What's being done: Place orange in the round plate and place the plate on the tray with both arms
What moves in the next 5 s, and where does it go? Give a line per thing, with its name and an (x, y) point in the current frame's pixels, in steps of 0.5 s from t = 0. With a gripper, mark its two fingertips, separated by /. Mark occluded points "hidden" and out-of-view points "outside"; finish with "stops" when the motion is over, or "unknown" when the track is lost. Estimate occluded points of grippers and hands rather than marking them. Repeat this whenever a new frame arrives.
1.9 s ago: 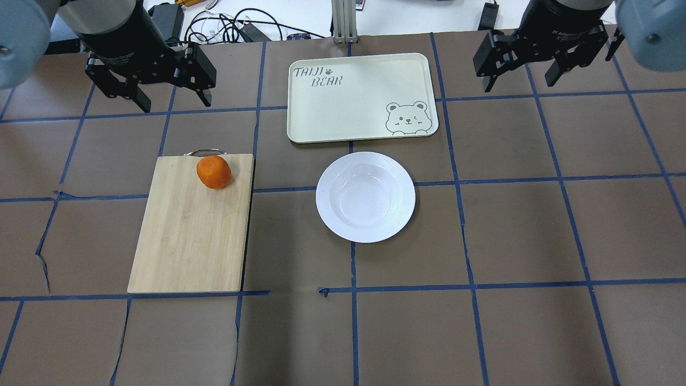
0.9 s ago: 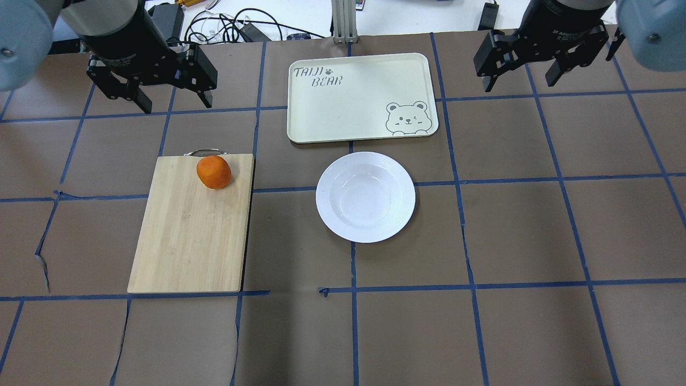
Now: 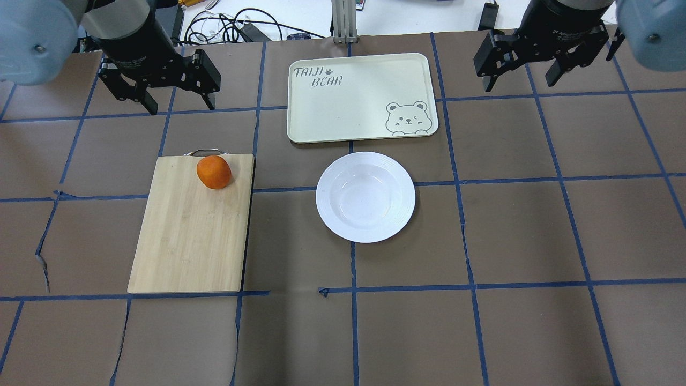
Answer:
orange: (214, 172) (214, 172) (214, 172) (214, 172) (214, 172) (240, 157) (308, 167) (355, 184) (359, 192) stops
robot's left gripper: (157, 112)/(210, 106) (179, 131)/(224, 126) (192, 151)/(232, 148) (195, 167)/(232, 169) (202, 170)/(230, 172) (223, 156)/(253, 155) (293, 170)/(323, 161) (345, 192)/(373, 179) (324, 173)/(359, 155) (247, 131)/(288, 117) (220, 120)/(270, 108)
robot's right gripper: (488, 87)/(546, 82) (488, 87)/(546, 82) (488, 87)/(546, 82) (488, 87)/(546, 82) (488, 87)/(546, 82) (489, 87)/(547, 81) (495, 67)/(554, 62) (487, 72)/(544, 66) (465, 96)/(517, 93) (430, 118)/(473, 123) (411, 154)/(442, 166)

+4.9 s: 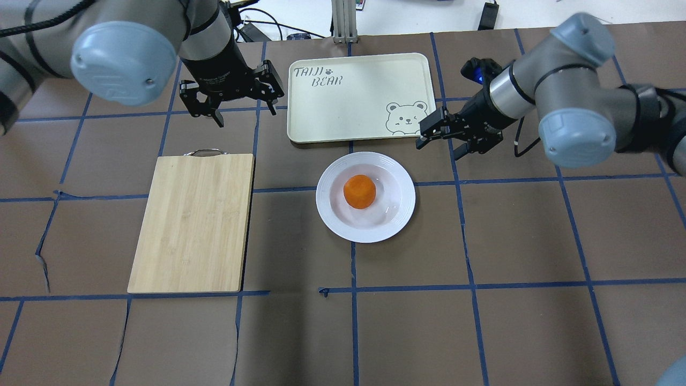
orange: (359, 192) (359, 192) (359, 192) (359, 192) (359, 191) (359, 188) (361, 169) (365, 118) (365, 95) (361, 89) (353, 92)
white round plate: (366, 197) (366, 197) (366, 197) (366, 197) (365, 197) (366, 191) (368, 172) (373, 123) (373, 99) (368, 94) (362, 97)
robot's left gripper: (224, 122)/(272, 110) (219, 118)/(273, 107) (205, 129)/(261, 121) (183, 126)/(241, 118) (177, 126)/(236, 117) stops
robot's right gripper: (418, 145)/(453, 155) (397, 171)/(425, 183) (387, 187)/(412, 199) (386, 195)/(409, 207) (387, 200)/(401, 208) (393, 203)/(395, 204) (395, 189)/(397, 191) (399, 138)/(401, 140) (398, 99)/(400, 101) (392, 105)/(394, 108) (385, 107)/(387, 109)

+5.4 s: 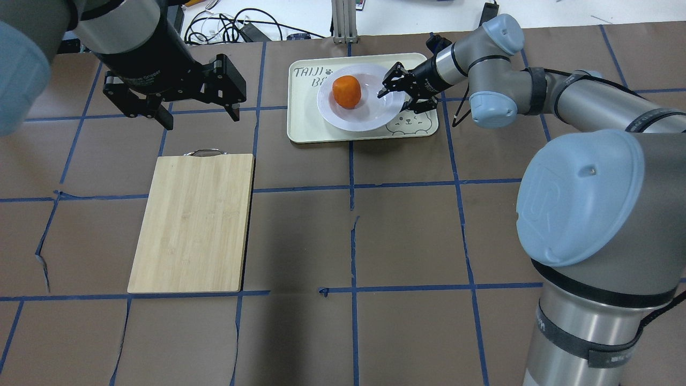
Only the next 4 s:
robot's right gripper: (381, 96)/(395, 108) (401, 84)/(431, 97) (427, 66)/(464, 73) (443, 85)/(489, 86) (459, 91)/(511, 89) (465, 86)/(519, 83) stops

